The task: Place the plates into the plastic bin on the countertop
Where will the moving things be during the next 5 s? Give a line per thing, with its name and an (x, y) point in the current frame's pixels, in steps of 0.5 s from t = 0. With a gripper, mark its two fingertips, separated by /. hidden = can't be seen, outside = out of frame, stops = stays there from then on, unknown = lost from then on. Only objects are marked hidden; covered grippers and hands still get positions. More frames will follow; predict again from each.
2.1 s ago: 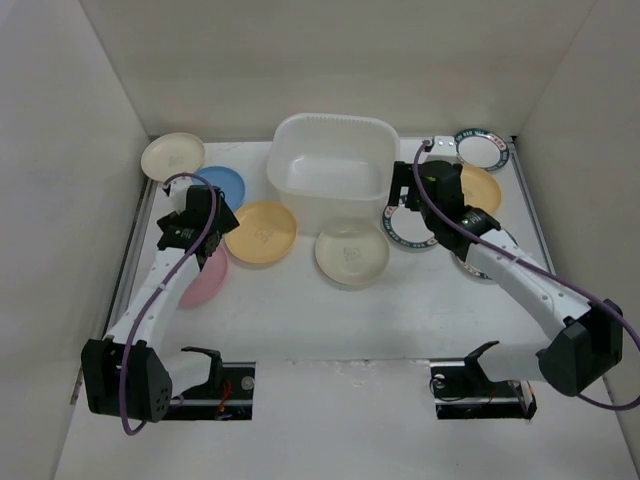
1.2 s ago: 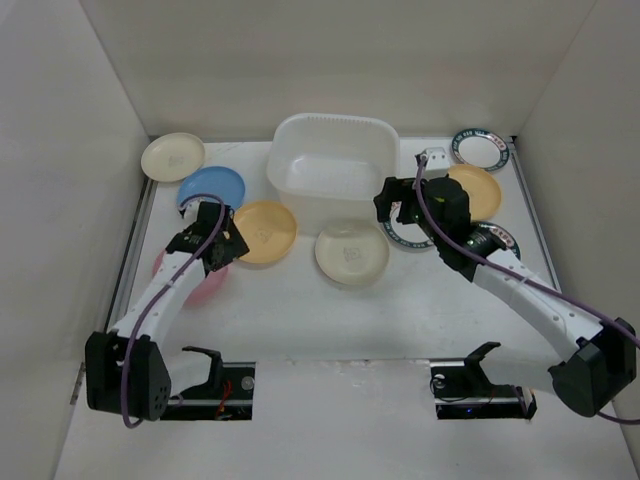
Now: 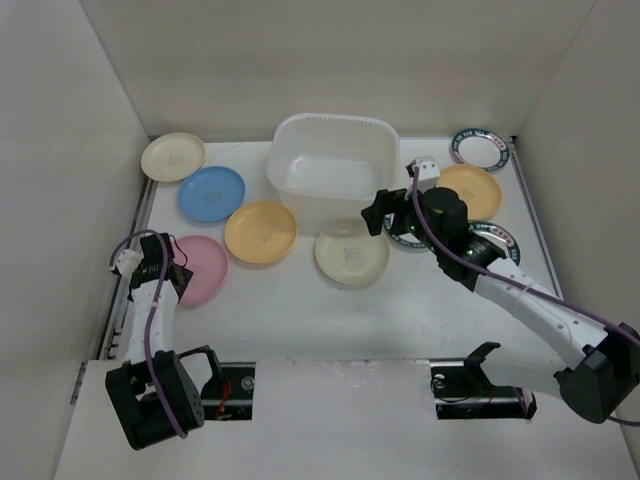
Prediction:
pink plate: (191, 270) (191, 270) (192, 262) (177, 222) (245, 174) (333, 157) (339, 170) (343, 178) stops
robot's left gripper: (168, 306)/(179, 285) (175, 308)/(181, 294) (179, 294)/(179, 291) (165, 261)/(165, 259) (233, 144)/(235, 143) (300, 167)/(301, 167) (311, 172)/(317, 170) (291, 150)/(321, 141) (207, 126)/(241, 108) (197, 154)/(229, 133) (195, 154)/(226, 133)
robot's right gripper: (363, 210)/(395, 203) (366, 214)/(396, 208) (366, 214)/(396, 208) (359, 214)/(388, 209) (378, 199)/(408, 199) (402, 210)/(433, 213) (429, 219)/(461, 229) (453, 240)/(472, 266) (490, 266)/(487, 297) (493, 254)/(488, 278) (489, 263)/(489, 263)

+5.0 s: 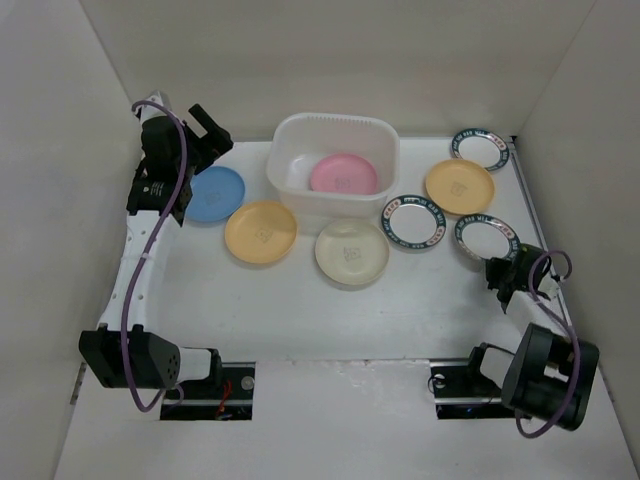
green-rimmed white plate: (487, 240) (470, 200) (387, 159) (354, 156) (340, 179) stops
orange plate: (261, 232) (261, 232) (261, 232) (261, 232) (261, 232) (261, 232) (261, 232) (256, 217) (277, 182) (330, 155) (340, 172)
robot's left gripper: (195, 154)/(226, 133) (197, 154)/(226, 131) (204, 180)/(233, 158) (204, 226)/(234, 205) (206, 234)/(236, 214) (208, 254)/(235, 233) (225, 258)/(241, 246) (235, 242)/(237, 241) (218, 160)/(220, 159) (300, 168)/(302, 167) (310, 176)/(319, 173)
robot's right gripper: (489, 263)/(489, 263) (473, 243)/(473, 243) (404, 159)/(404, 159) (377, 161)/(377, 161) (360, 176)/(370, 180) (361, 128)/(386, 135) (379, 167)/(404, 170) (384, 174)/(408, 176) (383, 179)/(406, 182) (406, 216)/(429, 221) (405, 252)/(427, 259)

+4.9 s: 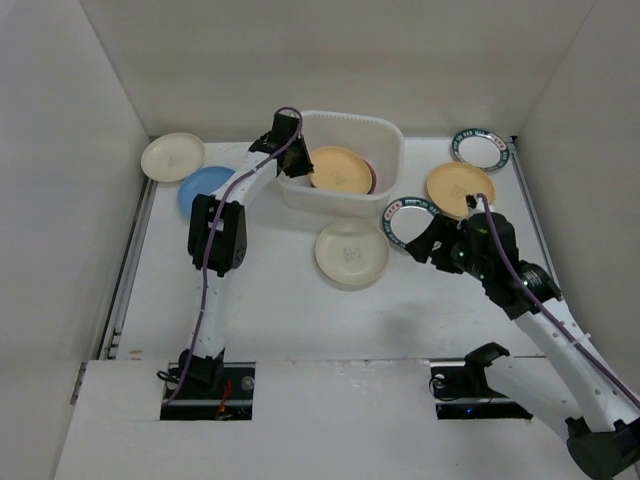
cream plate: (352, 252) (352, 252) (352, 252) (351, 253) (320, 205) (297, 146) (331, 161) (340, 169) stops
robot's left gripper: (309, 173)/(313, 171) (299, 173)/(329, 164) (232, 139)/(267, 124) (205, 194)/(238, 176) (198, 199)/(231, 180) (192, 221)/(223, 199) (181, 234)/(211, 209) (186, 235)/(215, 211) (205, 227)/(235, 206) (211, 221)/(241, 201) (210, 221)/(240, 200)
robot's right gripper: (406, 245)/(429, 252) (393, 262)/(414, 269) (379, 266)/(396, 272) (381, 266)/(384, 267) (364, 266)/(364, 266) (338, 147)/(338, 147) (368, 167)/(370, 168) (365, 158)/(386, 166) (406, 214)/(425, 227) (437, 237)/(450, 255) (433, 239)/(439, 250)

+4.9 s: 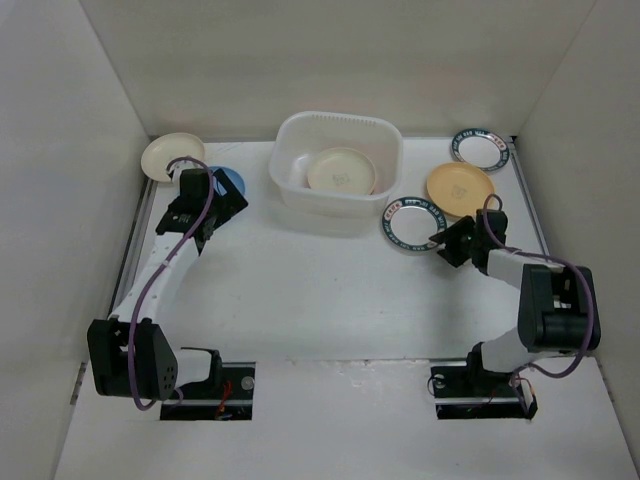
green-rimmed white plate: (414, 224) (415, 222) (422, 205) (385, 160) (351, 159) (344, 175) stops
blue plate: (211, 194) (211, 194) (211, 194) (211, 194) (211, 194) (211, 194) (211, 194) (213, 192) (213, 167) (258, 87) (315, 135)
robot's left gripper: (210, 221)/(240, 200) (209, 219)/(239, 199) (211, 218)/(240, 197) (209, 215)/(238, 194) (188, 234)/(216, 209) (185, 241)/(205, 212) (190, 246)/(203, 219) (196, 219)/(201, 208) (204, 218)/(205, 216) (236, 110)/(237, 109) (312, 155)/(313, 154)
robot's right gripper: (432, 238)/(440, 251) (435, 242)/(435, 242) (446, 227)/(446, 227) (418, 144)/(418, 144) (373, 168)/(373, 168) (358, 154)/(378, 164) (369, 167)/(390, 172) (379, 185)/(400, 190) (381, 184)/(401, 190) (396, 187)/(415, 194) (435, 200)/(454, 212)

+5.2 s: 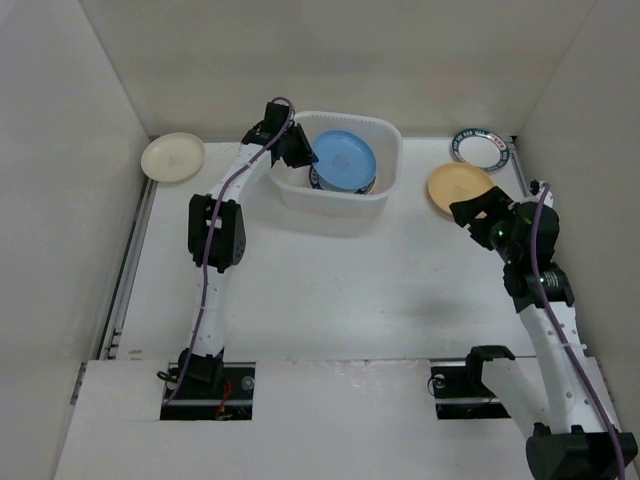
orange plate: (461, 190) (461, 190) (461, 190) (452, 186) (450, 158) (416, 102) (335, 132) (343, 166) stops
robot's left gripper: (314, 162)/(318, 160) (301, 161)/(329, 149) (207, 139)/(236, 118) (178, 181)/(204, 154) (179, 195)/(203, 167) (189, 225)/(208, 195) (184, 240)/(202, 209) (180, 241)/(196, 209) (179, 223)/(187, 191) (181, 199)/(182, 174) (180, 178)/(180, 171)
robot's right gripper: (452, 204)/(470, 218) (470, 211)/(480, 232) (469, 201)/(472, 221) (463, 197)/(465, 213) (459, 209)/(459, 209) (438, 103)/(438, 103) (366, 156)/(366, 156) (364, 158)/(378, 167) (380, 132)/(400, 143) (392, 164)/(412, 173) (407, 169)/(426, 178)

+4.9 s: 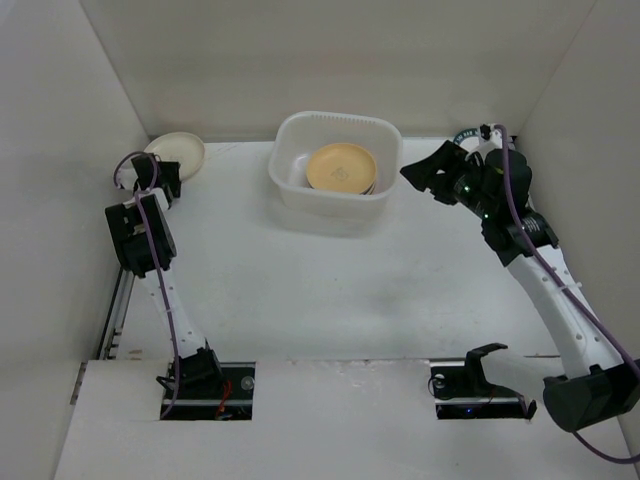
cream plate: (174, 156) (188, 160) (216, 98) (331, 109) (354, 161) (348, 165) stops
green-rimmed white plate: (480, 150) (480, 150) (480, 150) (480, 150) (480, 150) (480, 150) (480, 150) (480, 150) (481, 149) (479, 150) (462, 153)
robot's left gripper: (179, 181)/(179, 168) (188, 188)/(188, 186) (209, 135)/(209, 133) (304, 133)/(306, 131) (326, 170)/(332, 165) (309, 166)/(335, 150) (228, 128)/(255, 107) (206, 156)/(231, 131) (189, 158)/(213, 131) (182, 161)/(206, 133) (190, 179)/(212, 151)
robot's right gripper: (403, 168)/(423, 177) (416, 171)/(435, 182) (434, 184)/(451, 198) (440, 195)/(457, 209) (459, 194)/(474, 211) (486, 179)/(490, 202) (493, 165)/(489, 185) (490, 157)/(485, 176) (482, 156)/(478, 172) (478, 169)/(478, 169) (456, 156)/(456, 156)

